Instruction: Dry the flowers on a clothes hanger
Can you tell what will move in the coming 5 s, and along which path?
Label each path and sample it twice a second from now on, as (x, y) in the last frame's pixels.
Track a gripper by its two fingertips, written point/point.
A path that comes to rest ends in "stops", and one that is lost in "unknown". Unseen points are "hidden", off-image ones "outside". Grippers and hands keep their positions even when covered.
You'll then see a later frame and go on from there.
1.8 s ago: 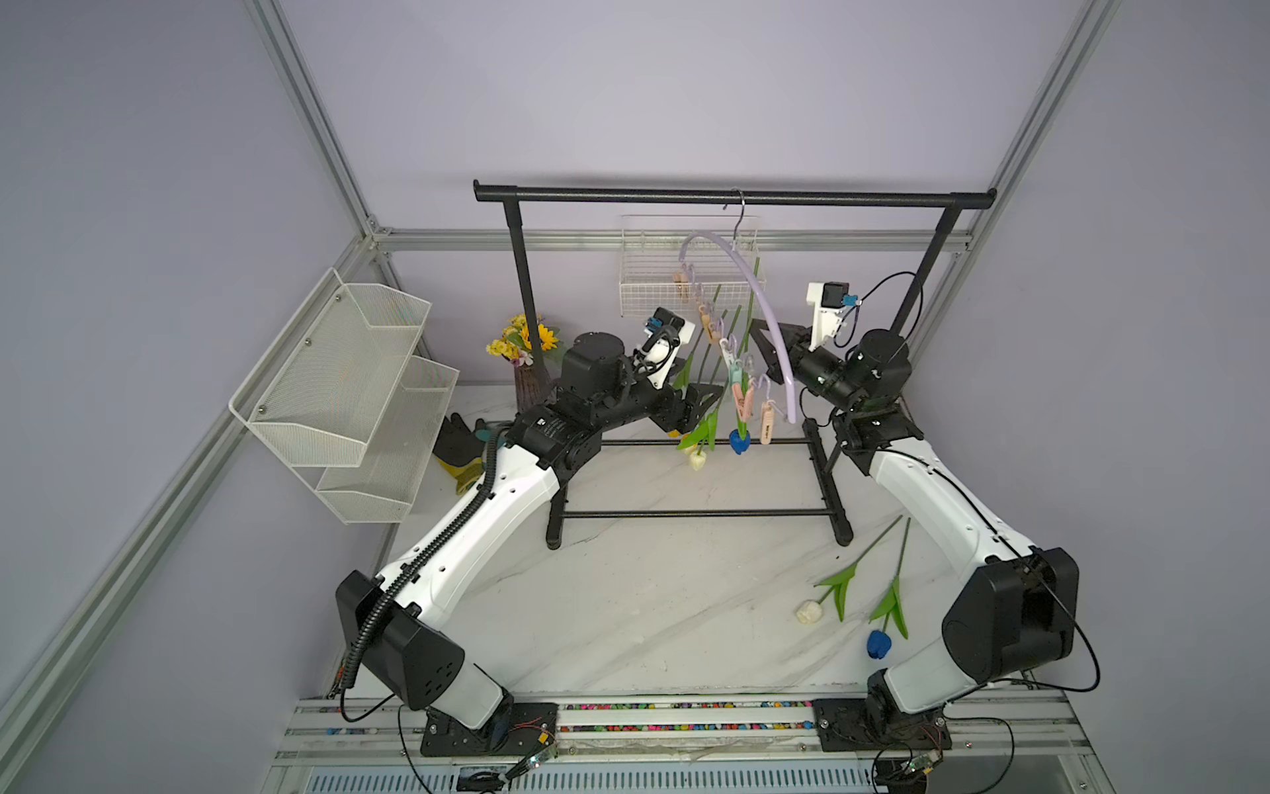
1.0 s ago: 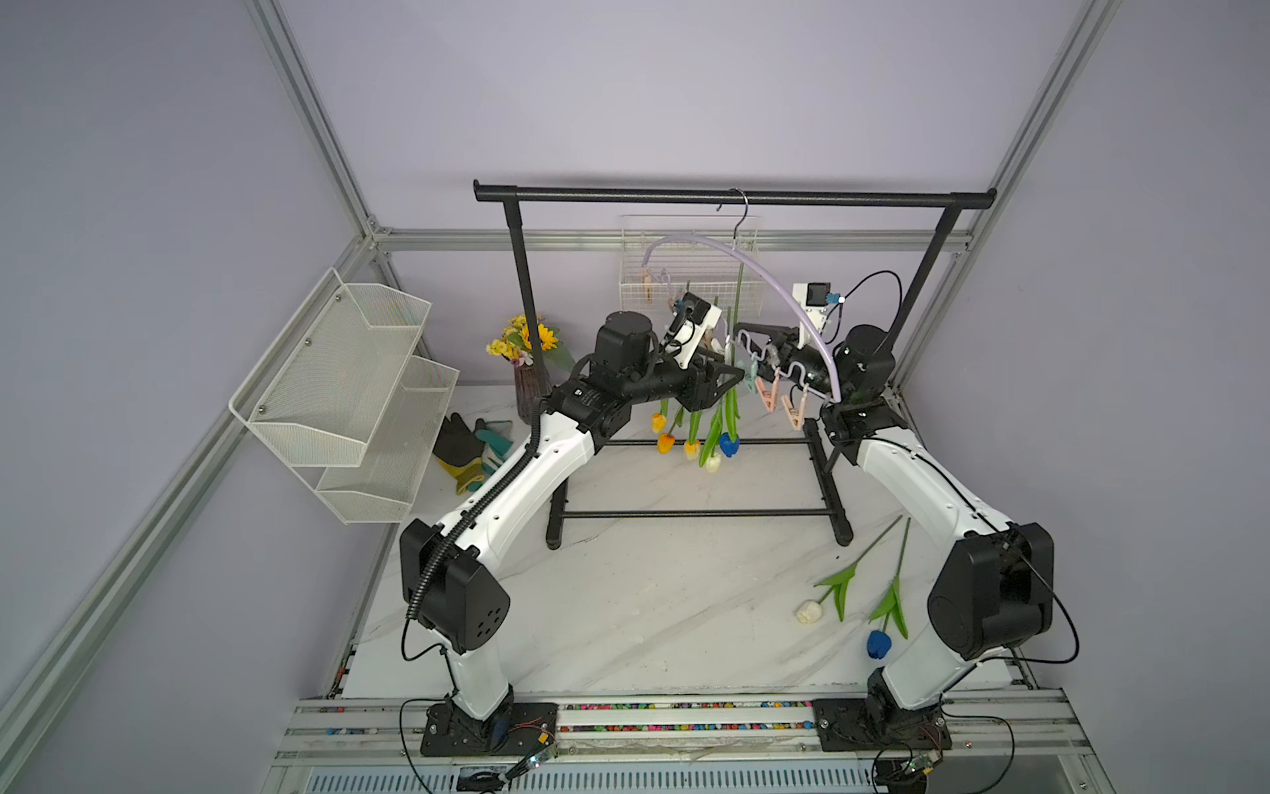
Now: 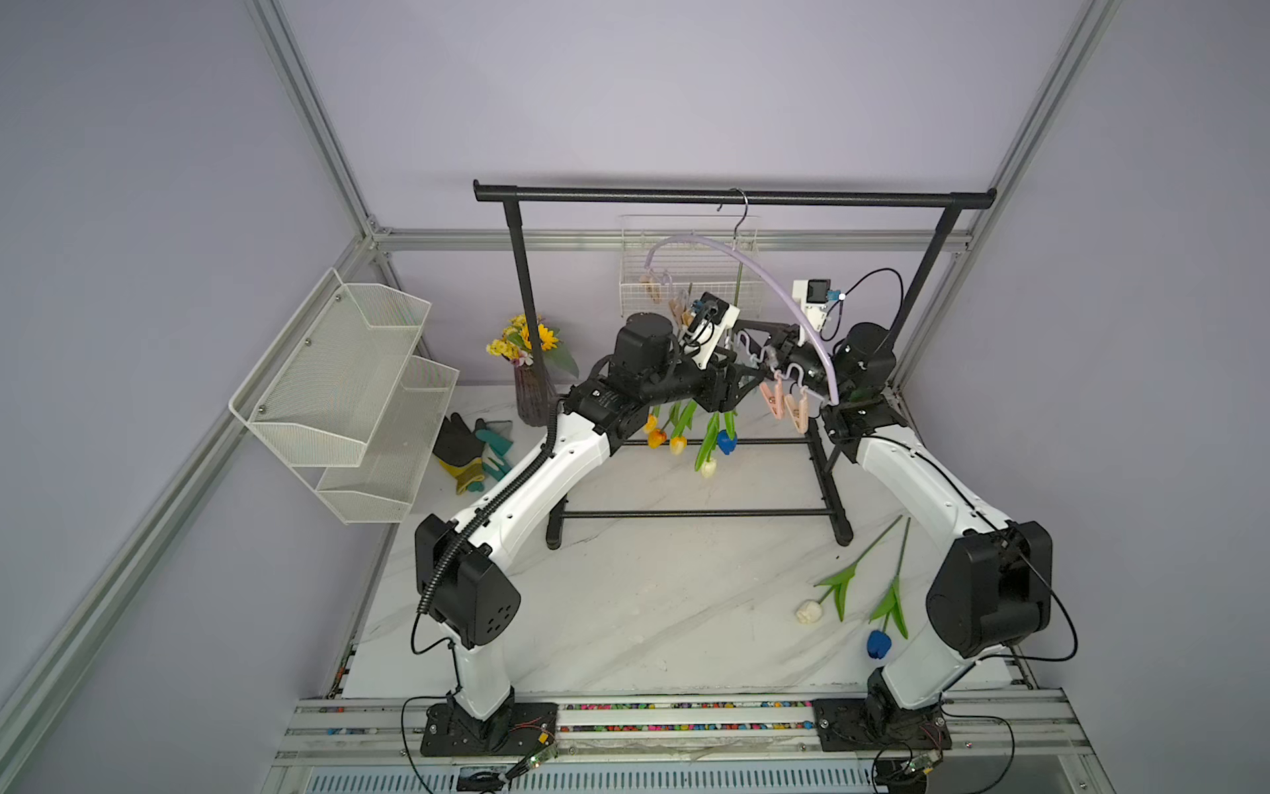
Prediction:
purple clip hanger: (742, 320) (744, 318) (744, 319) (744, 320) (742, 320) (737, 318) (731, 316) (725, 314) stops
blue tulip: (730, 383) (730, 383) (730, 383) (730, 383) (730, 383) (730, 403) (730, 425) (730, 448) stops
robot's left gripper: (738, 357)/(764, 376) (742, 360)/(761, 373) (748, 361)/(760, 370) (742, 357)/(762, 370) (746, 361)/(763, 372) (753, 365)/(761, 371) (752, 357)/(759, 361) (755, 350)/(761, 353) stops
robot's right gripper: (735, 325)/(736, 324) (735, 325)/(736, 324) (735, 325)/(735, 325) (735, 325)/(735, 325) (735, 325)/(735, 325) (737, 331)/(738, 331) (762, 351)/(762, 352) (745, 396)/(745, 397) stops

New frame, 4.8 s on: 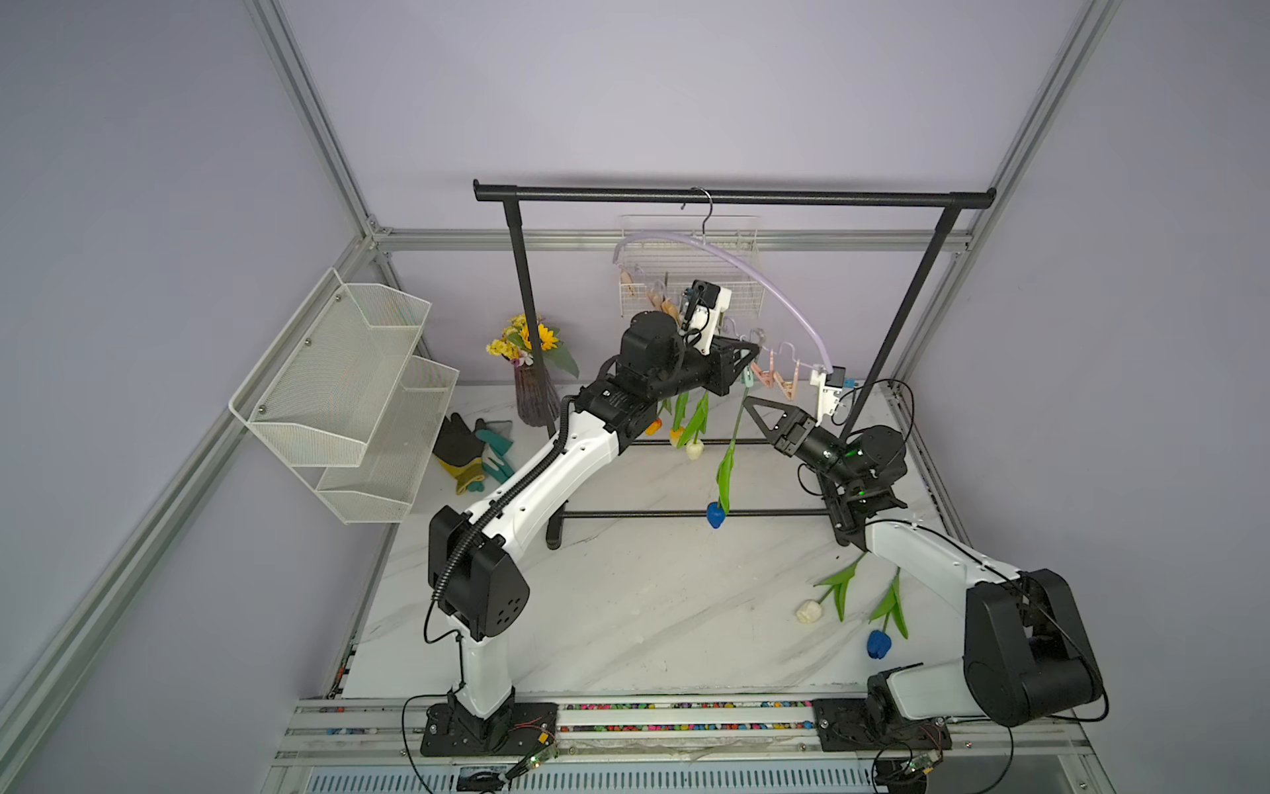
purple clip hanger: (718, 310) (718, 309) (718, 308) (725, 308) (727, 310) (721, 313) (710, 319) (707, 323) (702, 326) (697, 328) (692, 328)
blue tulip: (730, 455) (726, 454) (721, 453) (720, 453) (720, 442) (730, 408) (708, 426) (703, 430) (692, 430) (679, 432) (677, 427)
robot's left gripper: (751, 345)/(757, 347) (751, 343)/(757, 345) (750, 341)/(756, 343) (741, 338)/(761, 344) (727, 343)/(760, 351) (713, 337)/(749, 347) (689, 336)/(728, 347) (651, 368)/(695, 386) (597, 456)/(643, 464) (589, 498)/(633, 502) (586, 505)/(631, 509)
robot's right gripper: (746, 401)/(746, 401) (745, 400)/(745, 400) (739, 402)/(739, 403) (739, 399)/(739, 399) (738, 399)/(738, 399) (737, 399)/(739, 399) (737, 407)/(741, 406) (748, 423)/(756, 424) (808, 479)/(825, 491) (855, 532)/(870, 549) (865, 549)/(876, 560)

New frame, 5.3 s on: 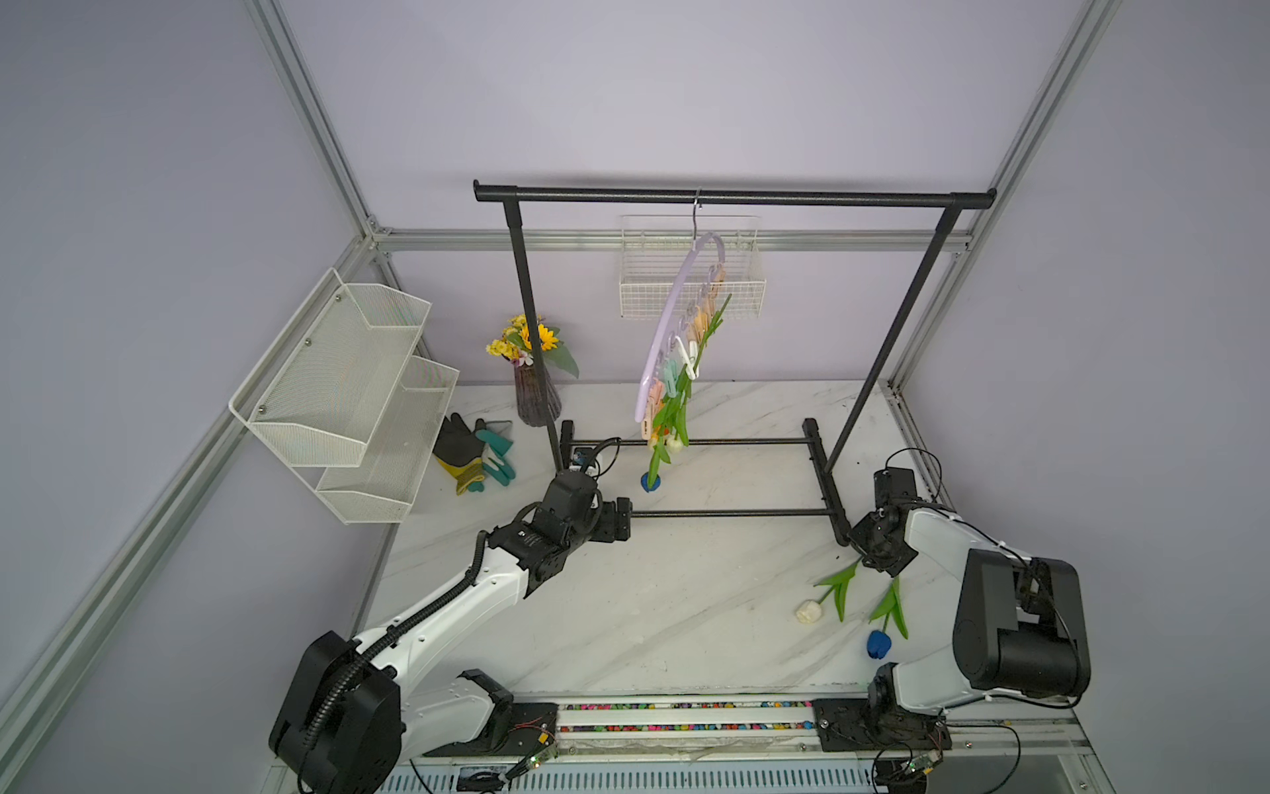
purple clip hanger: (683, 328) (681, 324) (679, 322) (681, 324) (689, 326) (692, 327) (698, 328) (698, 328) (707, 324) stops
blue tulip: (661, 423) (655, 415) (657, 409) (657, 415) (669, 419) (671, 423) (684, 427) (683, 425) (704, 433) (712, 417) (706, 413)
white tulip: (843, 578) (845, 576) (865, 528) (871, 441) (829, 409) (787, 409) (771, 427) (752, 441) (740, 445) (732, 435) (731, 435)
orange tulip: (701, 359) (710, 365) (710, 367) (702, 365) (698, 363) (686, 369) (679, 373) (669, 369) stops
robot's left gripper: (585, 503)/(630, 507) (584, 502)/(631, 506) (568, 486)/(617, 486) (534, 488)/(581, 481) (556, 421)/(596, 423) (622, 388)/(650, 408) (653, 382)/(670, 400) (692, 386)/(704, 404) (704, 384)/(715, 403) (722, 388)/(736, 405) (721, 375)/(740, 394)
robot's right gripper: (867, 551)/(877, 559) (871, 549)/(873, 550) (895, 487)/(897, 489) (900, 401)/(901, 402) (846, 369)/(847, 368) (793, 371)/(794, 370) (780, 386)/(781, 385) (757, 397)/(757, 396) (744, 398)/(745, 397) (739, 386)/(740, 386) (739, 385)/(740, 384)

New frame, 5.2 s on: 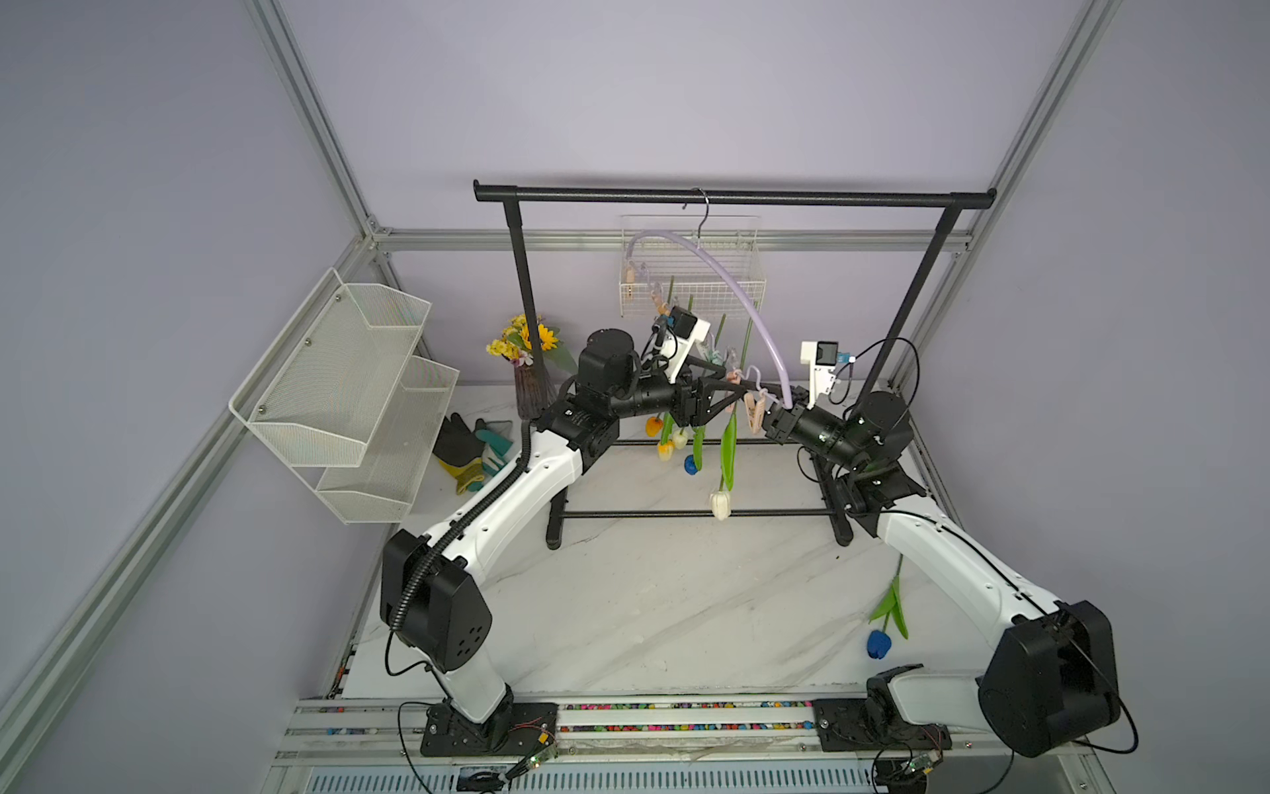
white tulip: (730, 435) (730, 435) (732, 436) (732, 443) (720, 468) (715, 474) (707, 472) (704, 470) (706, 471) (706, 457) (694, 443)
robot's left gripper: (726, 372)/(744, 391) (734, 377)/(747, 392) (736, 380)/(744, 389) (741, 382)/(747, 388) (740, 378)/(746, 383) (741, 373)/(747, 378) (743, 373)/(748, 378) (742, 371)/(751, 379) (737, 365)/(755, 383) (712, 375)/(746, 402) (687, 393)/(725, 420)
robot's right gripper: (737, 386)/(738, 385) (737, 386)/(738, 386) (737, 386)/(738, 385) (744, 399)/(745, 399) (732, 422)/(733, 422) (729, 430)/(729, 429) (723, 428)/(723, 428) (722, 428)/(723, 428) (720, 431)/(721, 431) (726, 432)/(729, 431) (734, 431)/(740, 428)

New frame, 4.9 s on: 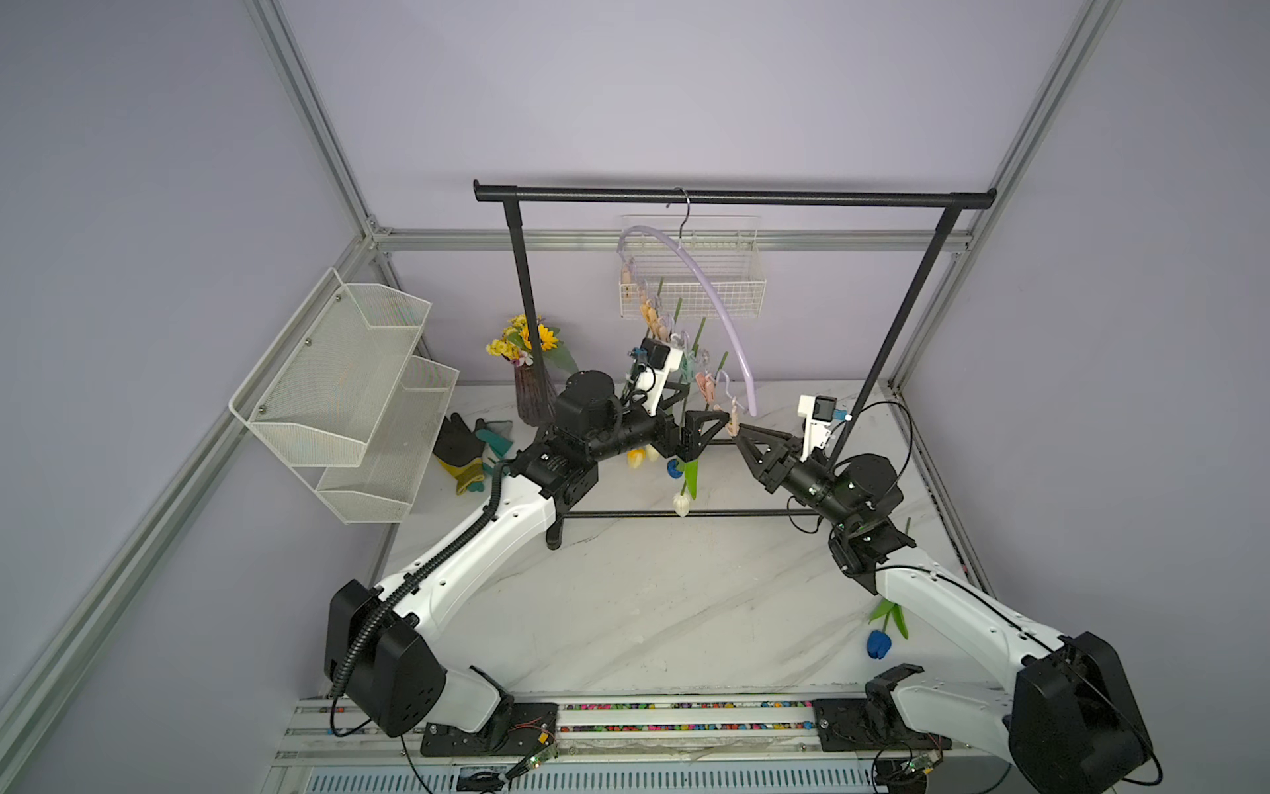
blue tulip: (687, 411) (677, 416) (668, 422) stops
white tulip: (696, 443) (683, 445) (670, 447) (661, 445) (657, 439) (653, 432) (647, 427) (642, 425) (643, 426) stops
blue tulip: (891, 599) (891, 599) (891, 599) (891, 599) (891, 599) (891, 599) (874, 586) (860, 557) (867, 536) stops
yellow tulip: (653, 391) (654, 388) (656, 385) (660, 381) (667, 377) (674, 374) (680, 370) (681, 369) (680, 370) (677, 372) (671, 377)
orange tulip: (639, 367) (646, 363) (653, 359) (662, 357) (673, 356) (683, 355) (691, 357) (693, 359) (693, 357) (688, 357) (680, 358)
robot's left gripper: (690, 390)/(727, 417) (672, 399)/(713, 424) (635, 397)/(685, 417) (593, 399)/(651, 411) (534, 472)/(590, 468) (550, 480)/(604, 477) (553, 476)/(606, 473) (548, 470)/(603, 466) (543, 454)/(598, 449) (554, 437)/(609, 435) (559, 439)/(613, 437)
robot's right gripper: (733, 431)/(739, 428) (739, 435)/(745, 432) (778, 448)/(789, 449) (837, 484)/(858, 494) (889, 534)/(907, 554) (896, 554)/(913, 575) (898, 551)/(901, 555) (898, 534)/(899, 535) (909, 463)/(910, 464) (879, 432)/(880, 432) (879, 472)/(892, 491)

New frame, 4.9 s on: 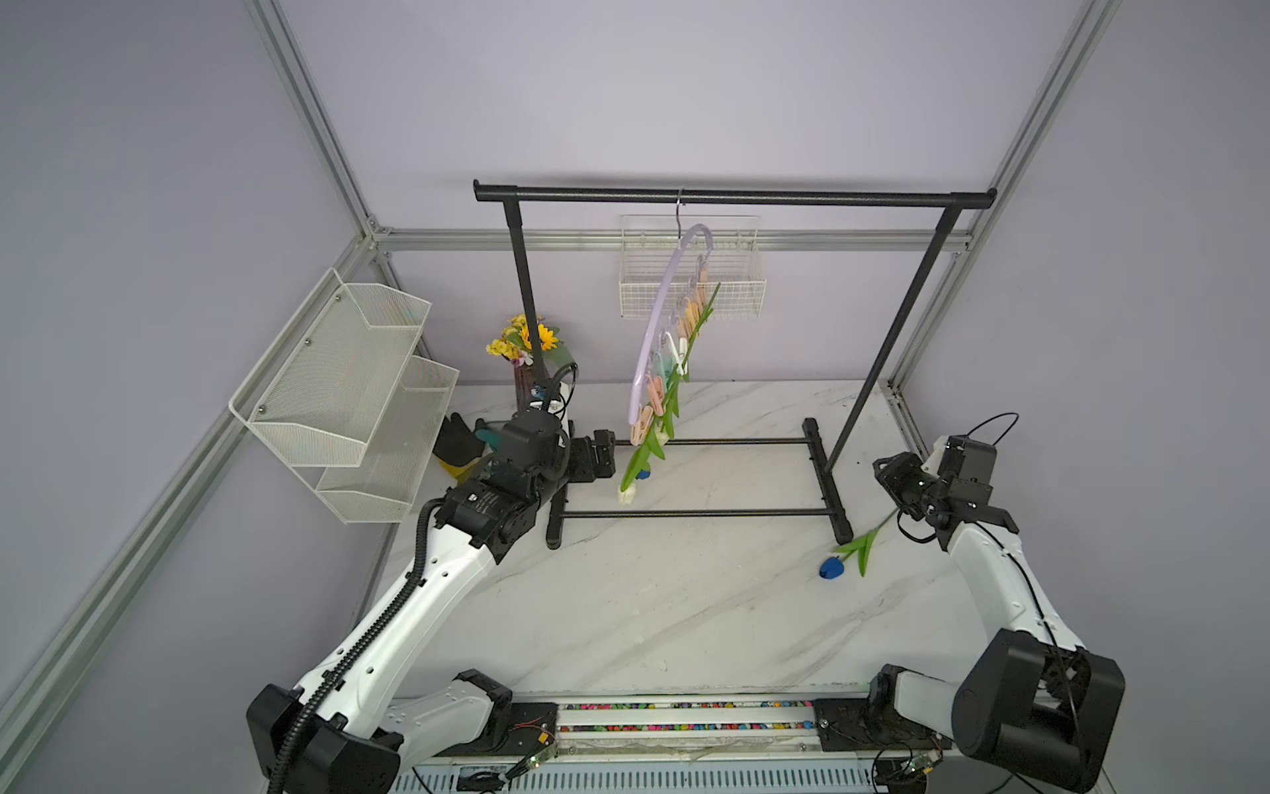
white tulip: (647, 431) (657, 435) (657, 437) (662, 441) (666, 443) (671, 445) (675, 445) (677, 445) stops
blue tulip: (867, 538) (867, 538) (867, 538) (867, 538) (872, 530) (885, 506) (865, 447) (806, 445) (758, 455) (727, 459) (713, 455)
orange tulip: (683, 357) (675, 361) (665, 363) (666, 359) (664, 357) (663, 357) (659, 357) stops
robot's left gripper: (559, 439)/(613, 437) (559, 445)/(613, 443) (560, 443)/(614, 441) (560, 443)/(614, 441) (558, 444)/(613, 443) (563, 440)/(617, 438) (596, 405)/(646, 417) (646, 395)/(676, 423) (679, 413)/(692, 443) (696, 412)/(703, 434) (703, 410)/(708, 437)
robot's right gripper: (877, 462)/(890, 479) (874, 496)/(890, 513) (877, 520)/(892, 534) (883, 521)/(893, 529) (887, 522)/(889, 523) (907, 475)/(909, 476) (883, 405)/(884, 405) (816, 408)/(817, 407) (763, 419)/(763, 418) (724, 430)/(725, 429) (714, 416)/(714, 414)

